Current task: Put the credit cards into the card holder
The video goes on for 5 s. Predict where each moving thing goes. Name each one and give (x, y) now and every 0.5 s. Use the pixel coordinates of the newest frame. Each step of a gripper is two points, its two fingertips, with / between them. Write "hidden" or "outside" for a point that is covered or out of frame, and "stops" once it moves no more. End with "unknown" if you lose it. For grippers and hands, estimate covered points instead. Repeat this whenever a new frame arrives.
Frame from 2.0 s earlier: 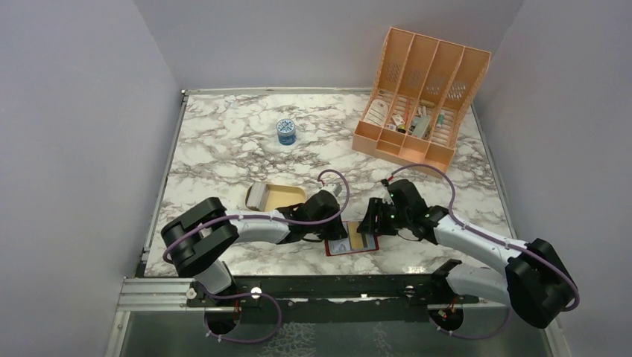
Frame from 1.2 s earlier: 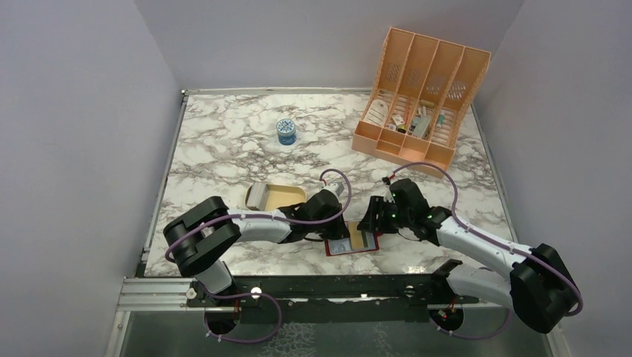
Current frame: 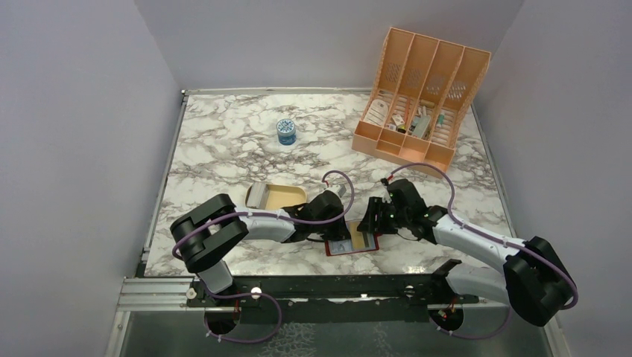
robot's left gripper: (350, 236)/(350, 236) (350, 236)/(350, 236) (350, 236)/(350, 236) (350, 237)/(350, 237) (350, 237)/(350, 237) (350, 237)/(350, 237) (350, 235)/(350, 235) (346, 233)/(346, 233) (329, 225)/(331, 224) (329, 224)/(331, 224) (301, 198)/(307, 198)
robot's right gripper: (358, 228)/(370, 229) (356, 229)/(367, 230) (358, 229)/(369, 230) (357, 230)/(369, 230) (357, 229)/(367, 229) (352, 231)/(361, 231) (349, 230)/(357, 230) (347, 230)/(355, 230) (341, 229)/(348, 230) (343, 231)/(351, 232) (349, 226)/(358, 226)

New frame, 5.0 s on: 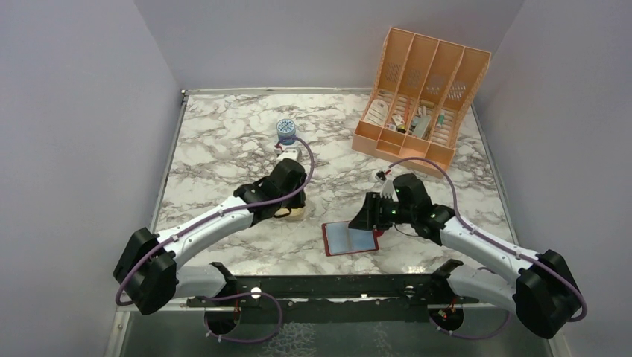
silver patterned credit card: hidden (259, 195) (259, 195) (259, 195) (259, 195) (268, 194) (282, 192) (321, 200) (336, 204) (341, 211) (347, 218)
robot's left gripper: (299, 197)/(304, 197) (261, 187)/(270, 189) (254, 192)/(265, 194) (255, 193)/(261, 194) (257, 192)/(259, 193) (263, 191)/(263, 191) (282, 187)/(282, 187) (315, 195)/(315, 195) (329, 200)/(329, 200) (332, 207)/(332, 207) (323, 210)/(327, 210)
robot's right gripper: (349, 225)/(358, 225) (351, 227)/(360, 226) (351, 226)/(360, 225) (351, 226)/(360, 225) (351, 226)/(360, 225) (351, 226)/(360, 225) (349, 222)/(357, 221) (350, 212)/(354, 213) (346, 207)/(350, 208) (348, 206)/(348, 206) (354, 207)/(354, 207)

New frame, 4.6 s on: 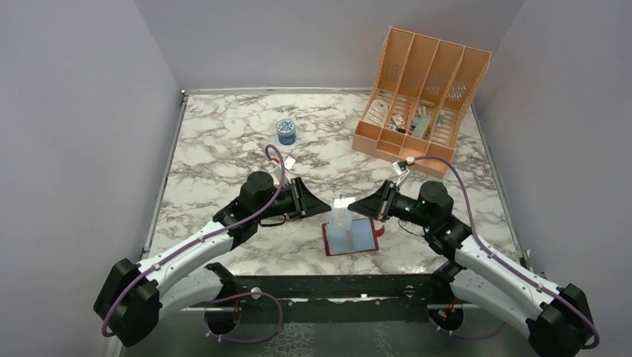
silver patterned credit card: (343, 213) (348, 219) (351, 224) (351, 225) (353, 224) (354, 226) (354, 234) stops
robot's left gripper: (328, 208)/(330, 207) (324, 216)/(328, 216) (329, 228)/(330, 228) (327, 236)/(328, 236) stops
robot's right gripper: (349, 206)/(350, 206) (355, 209)/(356, 209) (354, 219)/(355, 219) (354, 220)/(355, 220) (356, 217)/(357, 217) (358, 220)/(359, 220) (357, 228)/(358, 228) (356, 231)/(357, 231) (353, 232)/(359, 232) (355, 234)/(363, 235) (355, 236)/(363, 238)

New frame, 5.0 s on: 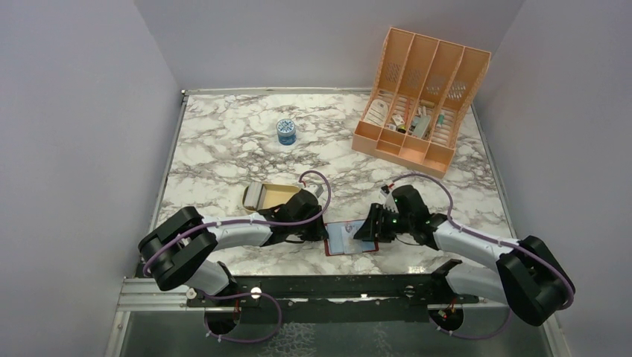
robot's right gripper: (355, 236)/(363, 238) (359, 239)/(366, 244) (358, 249)/(365, 253) (354, 254)/(360, 256) (351, 250)/(357, 252) (348, 247)/(354, 249) (346, 244)/(353, 246) (349, 235)/(358, 236) (352, 234)/(363, 235) (349, 233)/(360, 233) (344, 233)/(354, 234)

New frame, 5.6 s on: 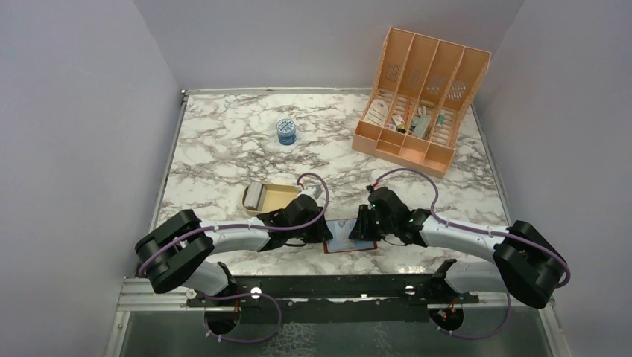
robot's left gripper: (328, 236)/(332, 236) (328, 236)/(332, 236) (329, 236)/(332, 236) (329, 236)/(333, 236) (320, 210)/(328, 211) (267, 180)/(278, 181) (253, 187)/(264, 190) (251, 191)/(260, 194) (252, 191)/(258, 193) (255, 191)/(258, 192) (267, 191)/(267, 191)

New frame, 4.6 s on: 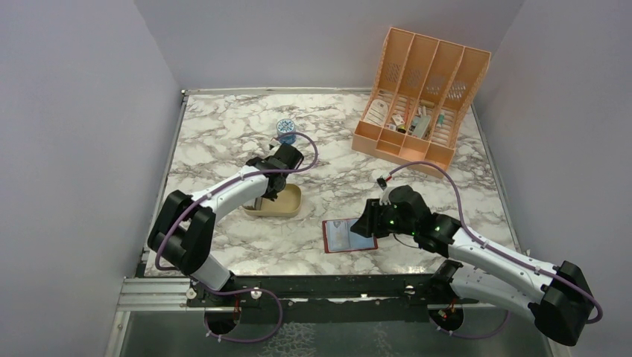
grey credit card with black stripe: (255, 195) (257, 195) (258, 195) (258, 195) (256, 195) (255, 195) hidden (295, 195) (314, 203) (327, 214) (336, 222)
robot's left gripper: (257, 192)/(259, 192) (268, 190)/(268, 190) (257, 189)/(266, 192) (251, 189)/(261, 192) (252, 191)/(257, 192) (253, 190)/(255, 191) (257, 190)/(257, 190) (276, 186)/(276, 186) (312, 197)/(312, 197) (328, 210)/(328, 210) (333, 217)/(333, 217)
robot's right gripper: (352, 228)/(359, 227) (354, 231)/(362, 230) (355, 232)/(363, 232) (355, 232)/(363, 232) (355, 232)/(363, 231) (355, 232)/(363, 231) (355, 232)/(363, 231) (361, 230)/(369, 229) (367, 230)/(375, 230) (367, 233)/(374, 233) (362, 236)/(368, 236)

